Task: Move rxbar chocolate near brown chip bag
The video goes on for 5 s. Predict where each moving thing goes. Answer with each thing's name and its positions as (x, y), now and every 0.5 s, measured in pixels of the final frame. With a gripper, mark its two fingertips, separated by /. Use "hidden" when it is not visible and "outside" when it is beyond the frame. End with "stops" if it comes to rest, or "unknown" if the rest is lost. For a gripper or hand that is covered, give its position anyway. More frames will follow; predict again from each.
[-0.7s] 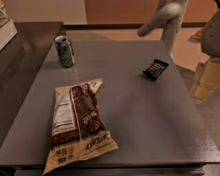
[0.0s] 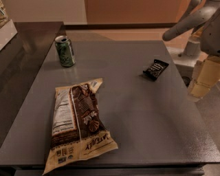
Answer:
black rxbar chocolate bar: (156, 70) (156, 70) (156, 70) (156, 70) (156, 70) (156, 70) (154, 70) (152, 69) (149, 69) (142, 69) (135, 73)
robot gripper: (193, 98)/(190, 39) (183, 89)/(192, 39) (174, 79)/(194, 39) (164, 74)/(183, 42) (156, 75)/(173, 47) (153, 78)/(166, 52) (150, 78)/(161, 55) (148, 77)/(155, 58) (146, 75)/(150, 61) (140, 76)/(141, 60) (133, 80)/(133, 63)

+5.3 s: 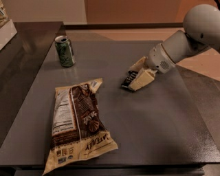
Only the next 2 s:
black rxbar chocolate bar: (132, 81) (128, 90) (126, 94) (127, 95) (127, 96)
robot gripper: (131, 88)/(130, 70) (128, 98)/(125, 80) (126, 102)/(123, 84) (129, 107)/(122, 84) (132, 113)/(122, 84)

